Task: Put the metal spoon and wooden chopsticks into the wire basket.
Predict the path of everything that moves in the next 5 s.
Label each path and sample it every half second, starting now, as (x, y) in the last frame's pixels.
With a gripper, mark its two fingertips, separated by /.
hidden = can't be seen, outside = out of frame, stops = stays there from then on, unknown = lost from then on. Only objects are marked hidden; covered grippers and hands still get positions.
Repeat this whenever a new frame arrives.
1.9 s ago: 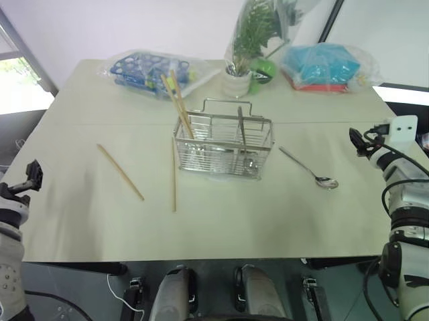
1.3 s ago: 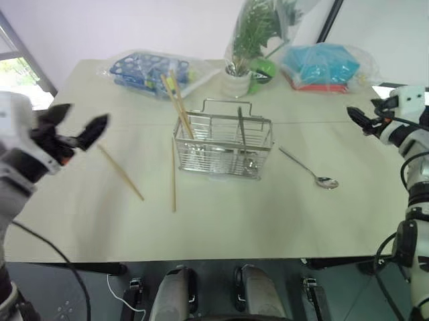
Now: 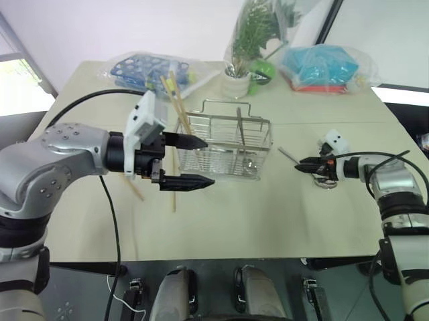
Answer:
metal spoon: (310, 170) (321, 114) (294, 74) (247, 86) (243, 114) (247, 142) (250, 142) (253, 142) stops
wooden chopstick: (121, 172) (121, 172) (121, 172) (121, 172) (121, 172) (121, 172) (123, 170) (126, 168) (126, 168) (129, 169) (90, 44)
left gripper: (208, 144)/(215, 181) (205, 136)/(214, 171) (202, 122)/(214, 155) (199, 111)/(214, 141) (196, 104)/(212, 135) (144, 78)/(171, 94) (75, 85)/(115, 79) (83, 142)/(120, 135) (94, 148)/(129, 140) (117, 147)/(121, 146) (59, 4)/(64, 3)
right gripper: (294, 167)/(300, 161) (311, 111)/(315, 106) (288, 70)/(292, 67) (240, 83)/(244, 79) (236, 92)/(247, 86) (258, 100)/(271, 82) (284, 136)/(281, 103) (280, 170)/(273, 137) (274, 159)/(277, 128) (277, 154)/(280, 124) (275, 149)/(280, 122)

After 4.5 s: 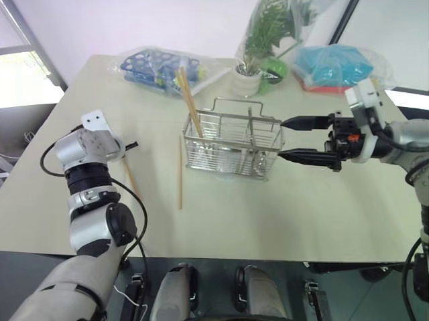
wooden chopstick: (129, 169) (90, 44) (182, 37) (200, 67) (198, 102) (204, 102) stops
left gripper: (117, 147)/(121, 146) (59, 4)/(64, 3) (168, 0)/(172, 0) (196, 17)/(207, 17) (157, 27)/(201, 28) (85, 82)/(152, 102) (143, 132)/(181, 133) (165, 146)/(187, 147) (166, 136)/(170, 136) (132, 102)/(137, 102) (131, 0)/(136, 0)
right gripper: (277, 154)/(280, 124) (275, 149)/(280, 122) (278, 142)/(286, 118) (283, 136)/(293, 114) (284, 136)/(293, 114) (280, 139)/(288, 117) (275, 147)/(282, 124) (274, 156)/(282, 132) (278, 154)/(285, 129) (283, 151)/(291, 126) (284, 146)/(292, 122)

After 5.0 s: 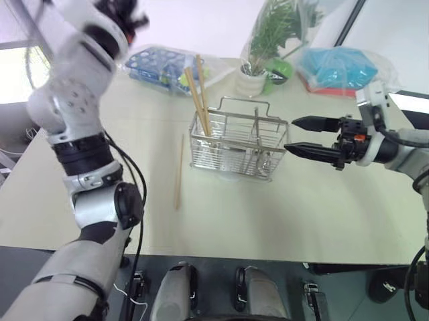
wooden chopstick: (180, 171) (180, 171) (180, 171) (180, 171) (169, 167) (158, 155) (149, 96) (168, 36) (205, 67) (202, 93) (199, 104)
left gripper: (131, 0)/(136, 0) (146, 111)/(184, 114) (157, 146)/(191, 148) (160, 152)/(189, 154) (165, 149)/(170, 149) (155, 137)/(160, 137) (138, 76)/(143, 76) (155, 1)/(160, 1) (194, 8)/(204, 13) (165, 24)/(191, 38) (137, 51)/(164, 85)
right gripper: (284, 146)/(292, 122) (286, 147)/(294, 124) (285, 160)/(294, 136) (286, 163)/(294, 139) (288, 163)/(296, 139) (290, 161)/(298, 137) (288, 159)/(297, 136) (289, 158)/(298, 135) (292, 154)/(301, 131) (293, 152)/(303, 128) (298, 148)/(309, 126)

